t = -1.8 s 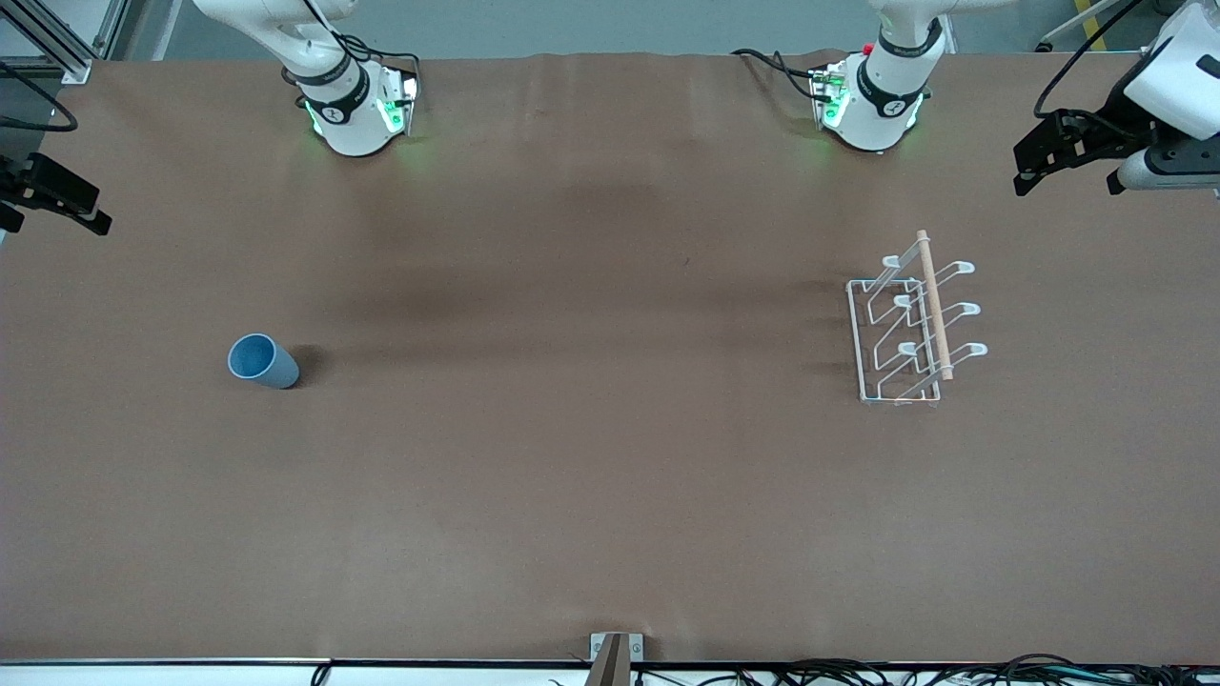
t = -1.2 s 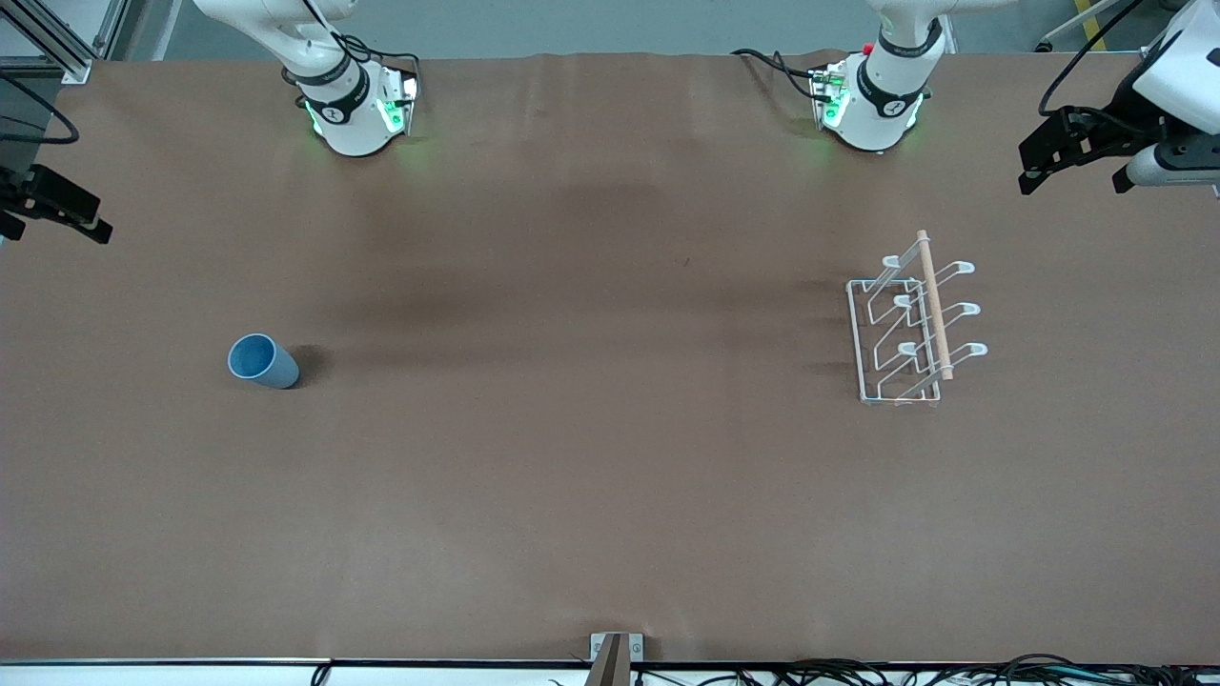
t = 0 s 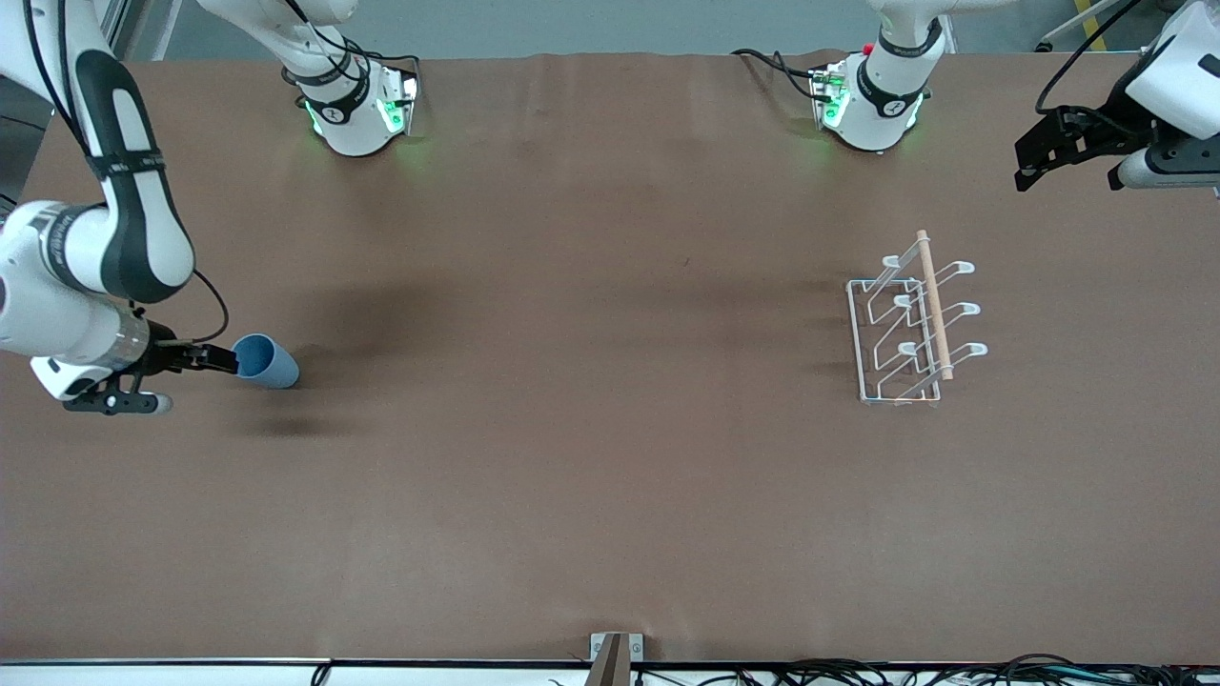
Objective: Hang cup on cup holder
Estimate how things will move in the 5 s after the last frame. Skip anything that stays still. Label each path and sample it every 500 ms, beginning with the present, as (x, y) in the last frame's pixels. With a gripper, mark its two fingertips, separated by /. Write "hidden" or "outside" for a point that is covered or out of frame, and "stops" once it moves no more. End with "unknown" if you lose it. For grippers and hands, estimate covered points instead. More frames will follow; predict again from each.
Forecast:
blue plastic cup: (263, 360) (264, 360) (268, 362) (264, 366) (259, 358) (323, 340) (409, 320) (467, 281) (483, 227) (500, 180) (512, 160)
robot's left gripper: (1026, 182)/(1112, 180) (1023, 186)/(1109, 185) (1023, 186)/(1110, 185) (1023, 186)/(1109, 185) (1020, 189)/(1106, 188) (977, 187)/(1058, 194) (816, 147)/(894, 176) (671, 125)/(736, 169) (587, 105)/(639, 160) (542, 117)/(583, 175) (525, 111)/(563, 169)
robot's right gripper: (179, 367)/(231, 368) (219, 361)/(257, 362) (243, 361)/(245, 361) (242, 363)/(244, 363) (220, 356)/(223, 356) (295, 347)/(297, 347) (392, 328)/(393, 327) (455, 286)/(457, 285) (465, 236)/(466, 235) (479, 188)/(480, 187) (500, 170)/(501, 169)

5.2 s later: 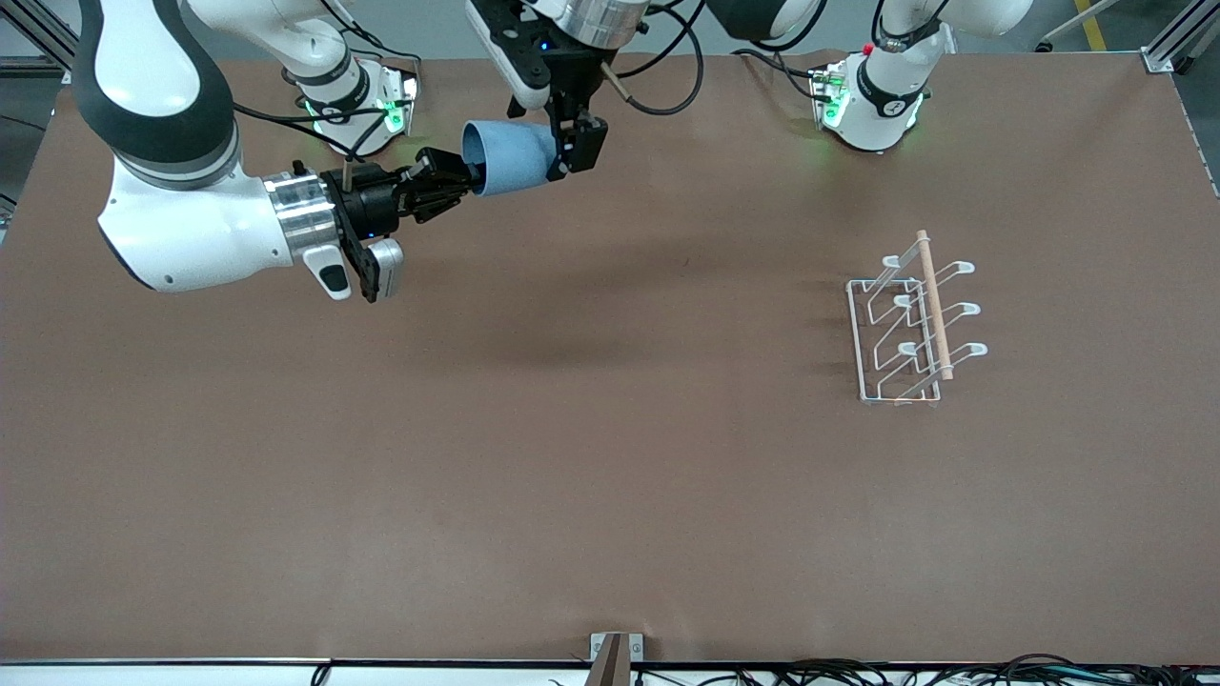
blue plastic cup: (513, 156) (513, 160) (517, 165) (548, 194) (671, 252) (797, 268) (923, 283) (984, 297) (975, 313) (942, 327) (928, 336)
robot's left gripper: (516, 118)/(553, 176) (501, 142)/(533, 198) (505, 154)/(530, 198) (541, 180)/(566, 224) (683, 238)/(712, 282) (867, 249)/(897, 293) (939, 269)/(963, 314) (982, 279)/(997, 328) (984, 298)/(992, 346) (956, 306)/(961, 353) (947, 316)/(953, 360)
robot's right gripper: (499, 169)/(500, 168) (500, 173)/(501, 171) (499, 171)/(500, 169) (435, 222)/(450, 200) (290, 253)/(319, 228) (147, 252)/(198, 234) (35, 250)/(111, 243) (25, 254)/(104, 249) (29, 250)/(106, 248) (49, 250)/(124, 249) (53, 247)/(128, 247)

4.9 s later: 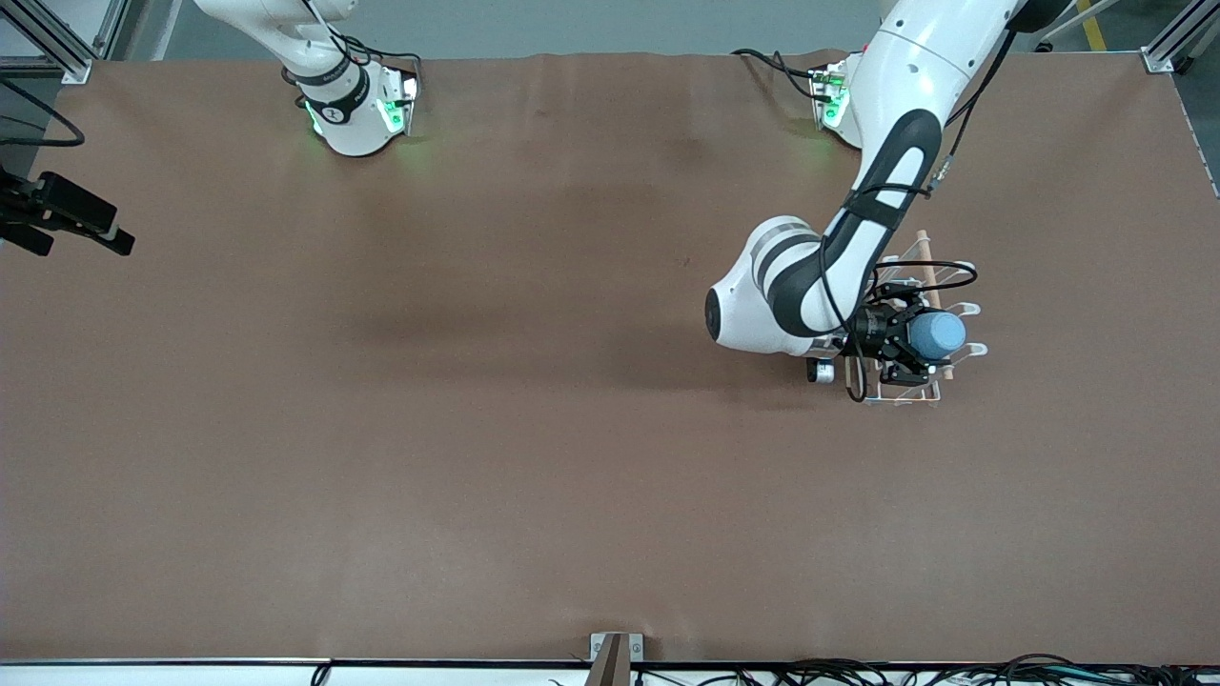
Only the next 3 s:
blue plastic cup: (930, 335) (920, 340) (902, 349) (888, 356) stops
robot's left gripper: (949, 315)/(954, 360) (938, 316)/(946, 364) (952, 311)/(976, 367) (952, 310)/(1011, 356) (952, 289)/(1039, 312) (1005, 258)/(1104, 262) (1042, 221)/(1140, 222)

